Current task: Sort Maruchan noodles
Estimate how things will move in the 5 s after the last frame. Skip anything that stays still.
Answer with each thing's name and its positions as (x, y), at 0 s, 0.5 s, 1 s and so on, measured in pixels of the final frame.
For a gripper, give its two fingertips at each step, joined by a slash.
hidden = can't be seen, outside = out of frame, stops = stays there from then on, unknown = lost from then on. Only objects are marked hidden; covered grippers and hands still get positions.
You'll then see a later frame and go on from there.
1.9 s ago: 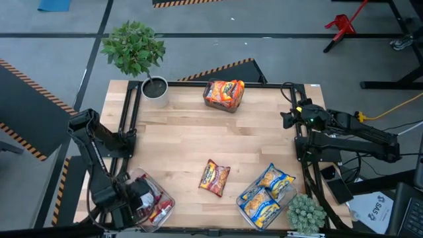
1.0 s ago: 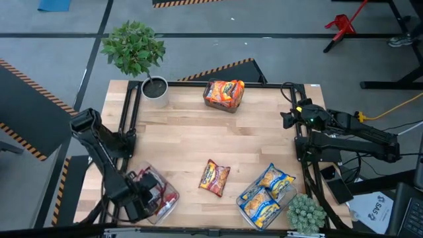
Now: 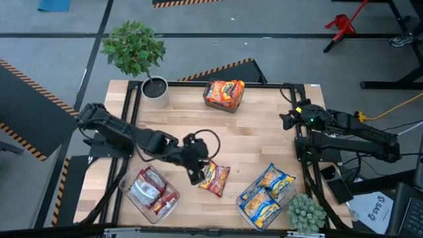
robot's left gripper: (208, 158)/(209, 163) (213, 172)/(214, 181) (212, 180)/(211, 190) (215, 182)/(214, 192) (216, 189)/(213, 198) (213, 180)/(211, 194) (207, 181)/(208, 195) (204, 183)/(206, 197) (206, 182)/(209, 195) (207, 184)/(209, 190) (207, 189)/(207, 190)

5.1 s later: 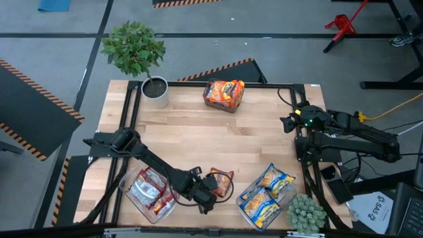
red and yellow noodle packet: (220, 182) (212, 176) (182, 194) (161, 208) (151, 191) (141, 182) (145, 180) (149, 184) stops
robot's left gripper: (208, 190)/(208, 190) (200, 184)/(200, 185) (172, 203)/(172, 204) (150, 227)/(151, 227) (143, 214)/(144, 215) (133, 197)/(133, 198) (139, 195)/(140, 195) (143, 198)/(149, 202) (156, 207)/(160, 215) (164, 165)/(167, 175) (146, 139)/(145, 145)
robot's right gripper: (281, 118)/(289, 115) (281, 118)/(289, 115) (281, 118)/(289, 114) (281, 118)/(290, 114) (281, 117)/(290, 113) (281, 117)/(290, 113) (281, 117)/(290, 113) (281, 117)/(290, 114) (276, 117)/(284, 113) (270, 113)/(274, 107) (271, 113)/(274, 105)

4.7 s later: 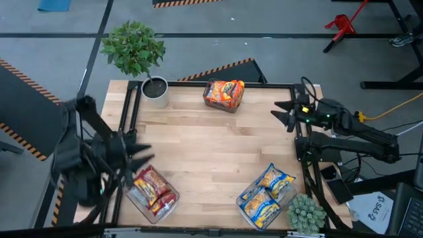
robot's left gripper: (153, 149)/(156, 158) (149, 142)/(148, 145) (142, 150)/(142, 152) (121, 152)/(112, 160) (102, 149)/(91, 155) (125, 171)/(116, 177) (141, 164)/(133, 172) (146, 162)/(139, 169) (150, 160)/(143, 167) (154, 154)/(148, 162) (159, 150)/(154, 158)
robot's right gripper: (271, 111)/(274, 104) (271, 115)/(272, 107) (273, 111)/(274, 102) (272, 108)/(274, 101) (272, 112)/(272, 102) (267, 128)/(262, 121) (258, 135)/(258, 126) (273, 132)/(267, 124) (269, 122)/(269, 115) (266, 134)/(265, 126) (266, 132)/(267, 123)

